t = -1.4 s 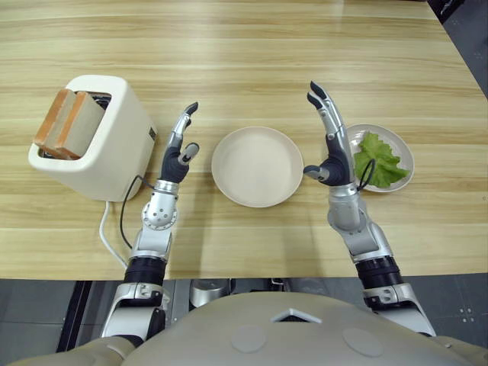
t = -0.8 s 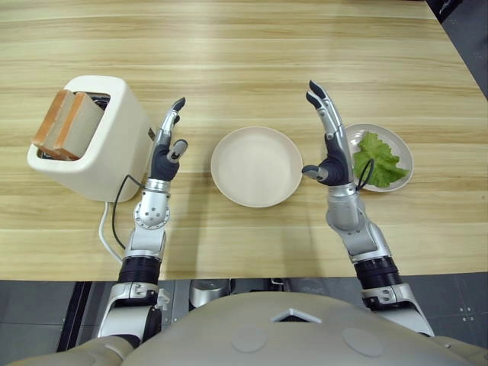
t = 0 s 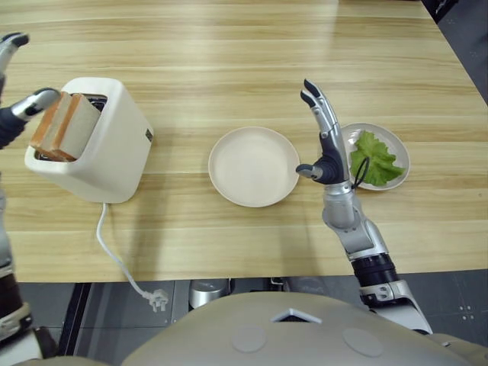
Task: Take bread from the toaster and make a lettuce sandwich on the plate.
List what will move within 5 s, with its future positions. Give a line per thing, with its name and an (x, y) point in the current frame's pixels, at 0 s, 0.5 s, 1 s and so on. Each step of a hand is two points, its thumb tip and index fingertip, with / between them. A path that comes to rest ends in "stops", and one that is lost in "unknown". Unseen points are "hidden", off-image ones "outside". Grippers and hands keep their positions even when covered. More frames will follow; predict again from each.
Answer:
bread slice: (60, 124) (57, 118) (53, 112) (51, 46) (132, 94) (213, 141) (262, 170) stops
green lettuce leaf: (378, 161) (378, 161) (378, 161) (379, 161) (381, 160) (384, 160) (387, 160) (388, 161) (388, 161) (388, 160) (395, 161)
glossy gray plate: (376, 158) (376, 158) (376, 158) (376, 158) (376, 158) (377, 158) (378, 158) (380, 159) (380, 159) (381, 158) (391, 155)
left robot hand: (56, 93)/(27, 37) (51, 104)/(28, 63) (46, 114)/(29, 89) outside outside outside (228, 140)/(228, 113) (187, 117)/(185, 78) (177, 113)/(174, 73) (170, 110)/(168, 69) (170, 108)/(169, 66)
right robot hand: (297, 169)/(305, 80) (297, 169)/(305, 81) (297, 168)/(306, 83) (303, 167)/(312, 86) (332, 166)/(342, 102) (361, 165)/(372, 117) (382, 158)/(385, 123) (369, 141)/(371, 104) (366, 162)/(382, 125) (370, 169)/(388, 139) (381, 162)/(387, 133)

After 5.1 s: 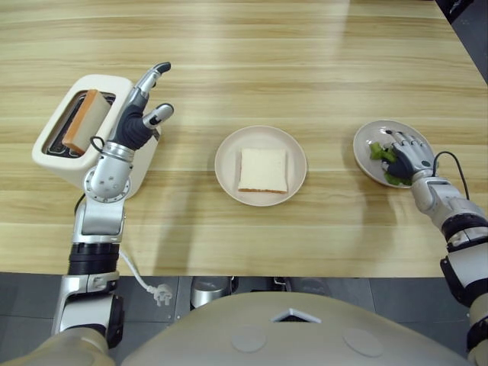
bread slice: (85, 124) hidden hidden (85, 124) (85, 124) (85, 124) (85, 124) (84, 124) (152, 84) (244, 137) (258, 157)
green lettuce leaf: (396, 162) (345, 159) (293, 157) (257, 161) (252, 166) (252, 165) (253, 165) (253, 165) (258, 165) stops
glossy gray plate: (393, 154) (384, 152) (374, 149) (368, 148) (368, 148) (368, 148) (368, 148) (368, 148) (374, 152) stops
left robot hand: (170, 108)/(169, 66) (150, 98)/(148, 50) (131, 87)/(126, 35) (111, 79)/(104, 27) (93, 78)/(81, 29) (67, 79)/(43, 27) (99, 115)/(64, 75) (90, 121)/(69, 80) (139, 77)/(123, 53) (237, 123)/(230, 104) (258, 140)/(255, 123)
right robot hand: (384, 161)/(387, 132) (335, 163)/(333, 134) (286, 165)/(279, 135) (253, 175)/(240, 143) (246, 184)/(236, 149) (242, 192)/(242, 148) (255, 165)/(256, 114) (263, 156)/(268, 102) (273, 148)/(279, 95) (297, 134)/(310, 84) (313, 142)/(319, 88)

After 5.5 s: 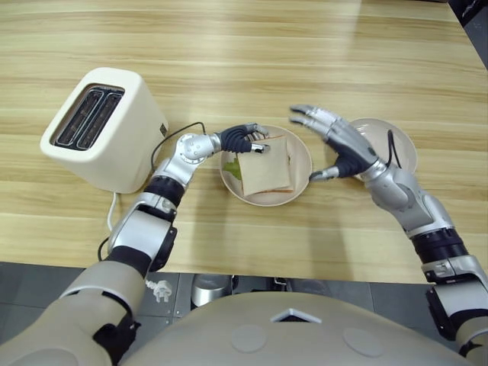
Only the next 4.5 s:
bread slice: (269, 172) (273, 172) (275, 172) (277, 171) (276, 171) (277, 170) (274, 168) (260, 137) (253, 114) (256, 111)
bread slice: (264, 165) (268, 165) (268, 165) (273, 162) (272, 160) (272, 161) (270, 160) (255, 131) (248, 107) (252, 102)
green lettuce leaf: (258, 165) (262, 165) (262, 165) (268, 160) (266, 160) (266, 160) (264, 159) (251, 131) (243, 108) (247, 104)
beige plate: (265, 165) (269, 166) (271, 167) (272, 168) (270, 168) (272, 167) (268, 166) (254, 137) (248, 113) (252, 109)
left robot hand: (268, 148)/(267, 133) (273, 147)/(271, 133) (271, 147)/(268, 133) (267, 119)/(264, 99) (249, 135)/(248, 111) (234, 198)/(243, 189) (244, 236)/(251, 232) (242, 197)/(246, 193) (242, 162)/(243, 151) (249, 156)/(247, 133)
right robot hand: (310, 178)/(291, 108) (282, 205)/(263, 164) (282, 217)/(263, 178) (283, 208)/(268, 173) (281, 197)/(271, 171) (289, 189)/(280, 178) (279, 232)/(269, 223) (268, 198)/(260, 189) (263, 164)/(257, 142) (268, 157)/(265, 117)

